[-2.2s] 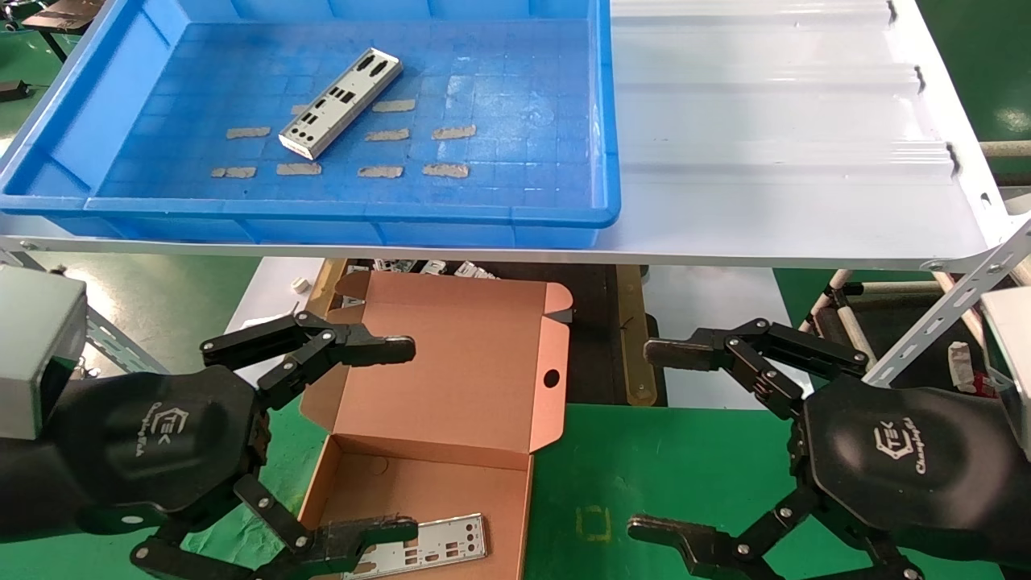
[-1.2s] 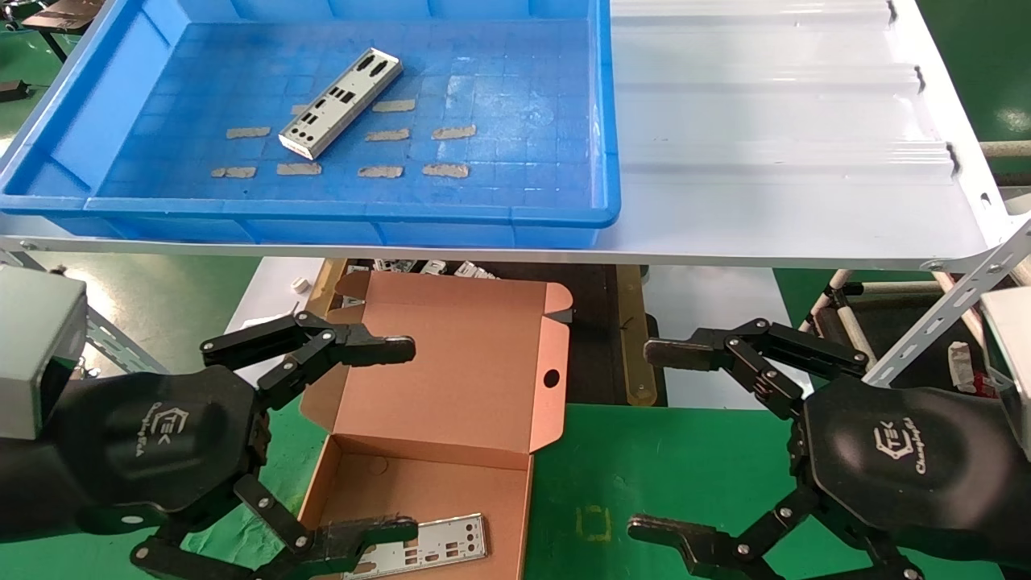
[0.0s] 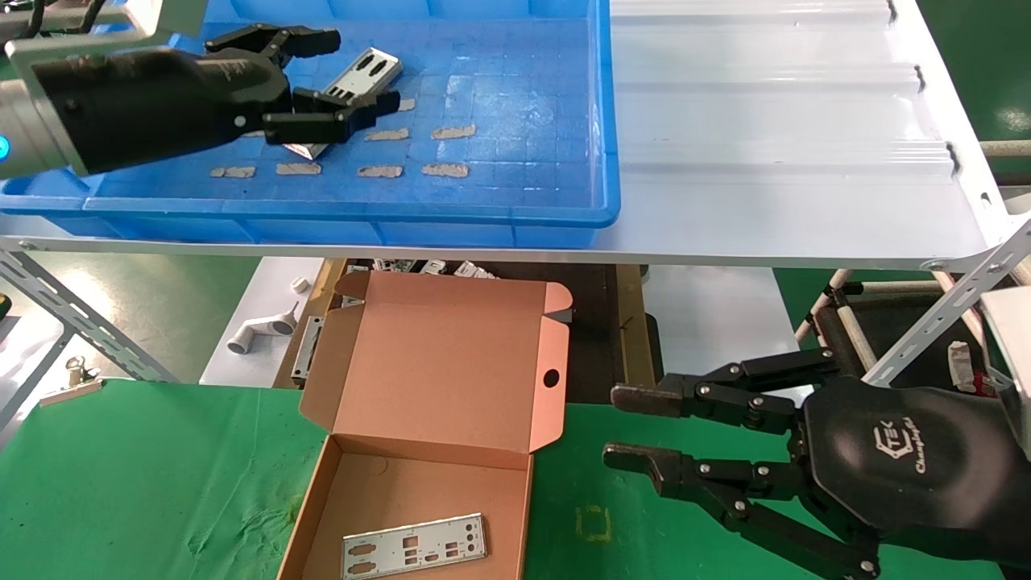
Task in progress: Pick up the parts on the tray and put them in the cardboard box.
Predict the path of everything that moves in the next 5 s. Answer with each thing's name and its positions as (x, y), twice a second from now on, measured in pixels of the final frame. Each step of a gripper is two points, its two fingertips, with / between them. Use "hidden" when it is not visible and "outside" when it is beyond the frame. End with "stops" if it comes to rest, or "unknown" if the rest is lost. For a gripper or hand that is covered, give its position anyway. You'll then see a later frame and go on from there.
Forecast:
silver metal I/O shield plate: (341, 101) (341, 101) (341, 101) (341, 101) (341, 101) (341, 101) (343, 74) (344, 46) (366, 163) (403, 375) (402, 503)
left gripper: (338, 40)/(398, 101) (321, 51)/(382, 103) (323, 56)/(385, 103) (321, 60)/(383, 100) (331, 62)/(383, 93) (345, 69)/(377, 89) (351, 41)/(382, 60) (358, 13)/(388, 32) (392, 128)/(406, 172) (443, 338)/(432, 424) (443, 472)/(418, 536)
right gripper: (612, 396)/(606, 456) (611, 416)/(609, 433) stops

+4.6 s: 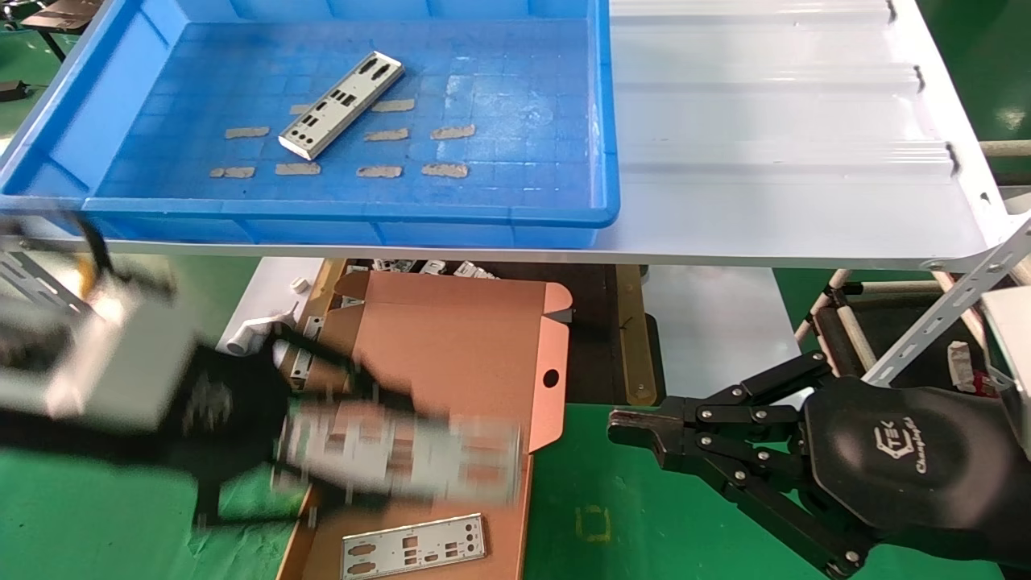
silver metal I/O shield plate: (400, 453) (402, 515) (405, 564) (409, 559) (413, 553) stops
left gripper: (446, 420)/(430, 501) (442, 485)/(415, 545) (438, 534)/(405, 578) (438, 521)/(417, 572) (438, 509)/(429, 565) (441, 483)/(438, 557) (447, 440)/(442, 545) (454, 411)/(452, 535) (457, 394)/(457, 529) (446, 371)/(448, 522) (434, 363)/(437, 524)
right gripper: (611, 419)/(609, 432) (611, 419)/(609, 432) (611, 419)/(609, 432) (611, 419)/(609, 432) (611, 419)/(609, 432) (611, 419)/(609, 432) (611, 414)/(608, 436) (614, 396)/(606, 457) (627, 371)/(613, 492) (643, 353)/(627, 522) (644, 352)/(628, 524)

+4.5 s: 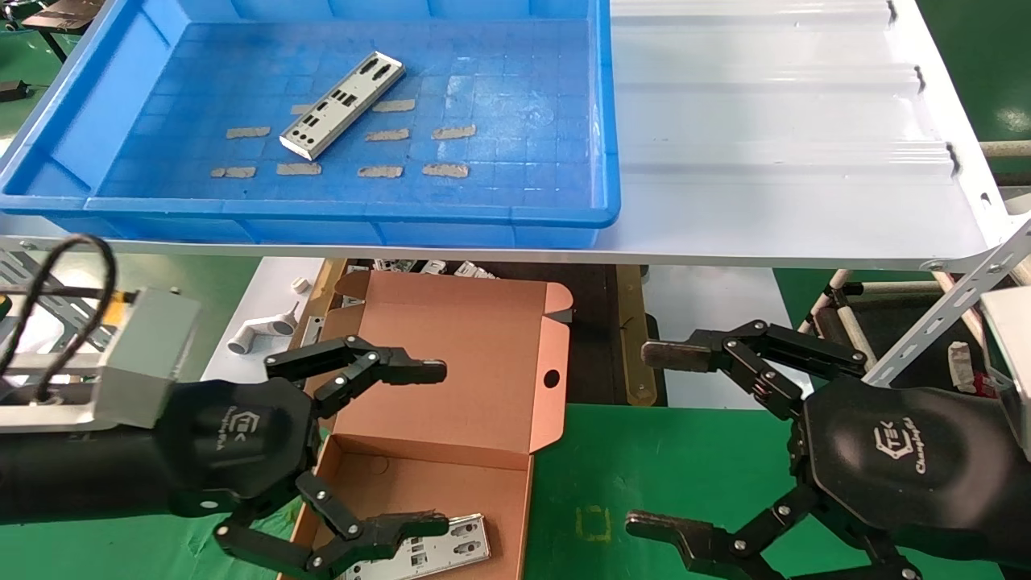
left gripper: (446, 371)/(448, 522) (434, 363)/(437, 524) (423, 356)/(426, 526) (411, 348)/(416, 528) stops

